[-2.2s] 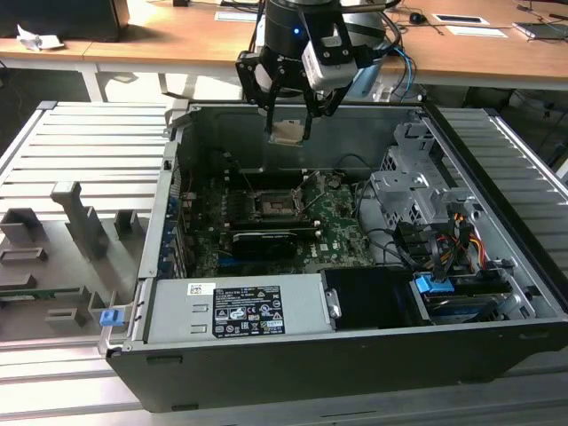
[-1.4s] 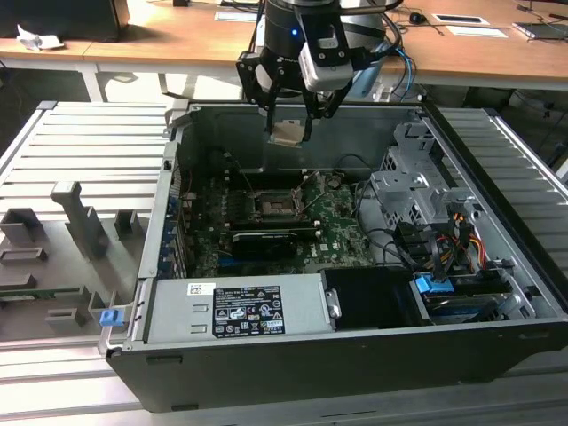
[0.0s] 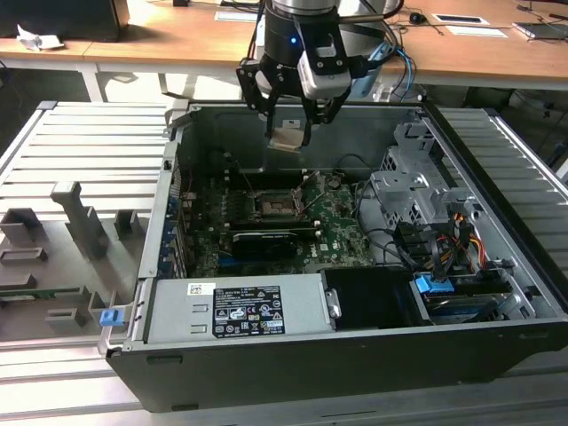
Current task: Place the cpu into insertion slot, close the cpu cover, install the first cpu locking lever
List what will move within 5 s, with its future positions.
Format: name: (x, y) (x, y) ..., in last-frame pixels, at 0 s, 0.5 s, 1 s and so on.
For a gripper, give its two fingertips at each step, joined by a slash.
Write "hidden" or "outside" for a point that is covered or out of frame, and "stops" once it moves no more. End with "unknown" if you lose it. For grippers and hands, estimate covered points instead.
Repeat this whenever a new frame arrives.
silver CPU chip: (287, 139) (286, 140) (286, 142) (286, 144) (286, 145) (286, 147) stops
gripper: (303, 146)/(272, 140) (303, 147)/(272, 141) (303, 149)/(272, 142) (303, 151)/(273, 144) (303, 153)/(273, 145) (302, 154)/(273, 147) stops

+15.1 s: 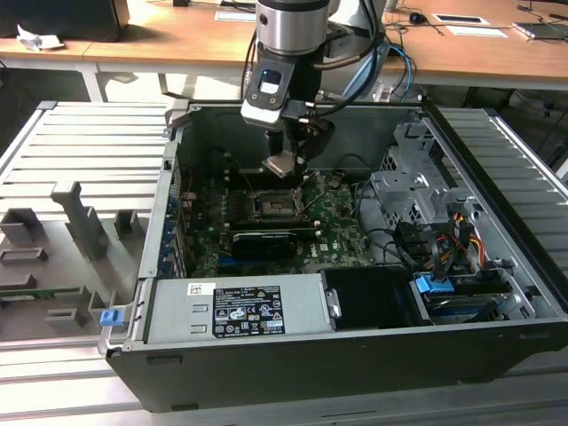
silver CPU chip: (281, 163) (281, 164) (281, 164) (281, 165) (280, 167) (280, 169) (280, 170) (280, 171) (280, 175) (281, 178) (281, 180)
gripper: (296, 176)/(277, 160) (296, 177)/(277, 160) (295, 177)/(277, 160) (294, 178)/(277, 161) (294, 179)/(277, 162) (293, 182)/(279, 164) (293, 183)/(280, 165) (293, 185)/(281, 166) (291, 190)/(282, 170) (289, 195)/(284, 175) (289, 197)/(284, 177)

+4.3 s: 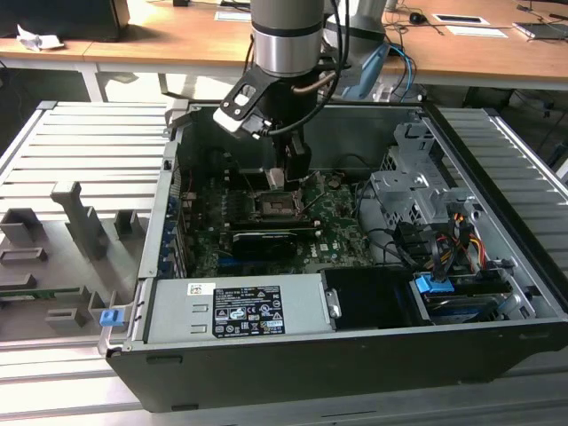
silver CPU chip: (280, 178) (281, 179) (281, 181) (281, 183) (281, 184) (281, 186) (281, 187) (281, 189) (281, 191) (280, 194) (279, 197)
gripper: (290, 194)/(283, 174) (288, 197)/(284, 177) (289, 199)/(284, 179) (288, 200)/(284, 180) (288, 201)/(285, 181) (287, 203)/(285, 183) (287, 204)/(284, 184) (286, 205)/(284, 185) (286, 207)/(285, 187) (285, 211)/(283, 191) (284, 213)/(282, 193)

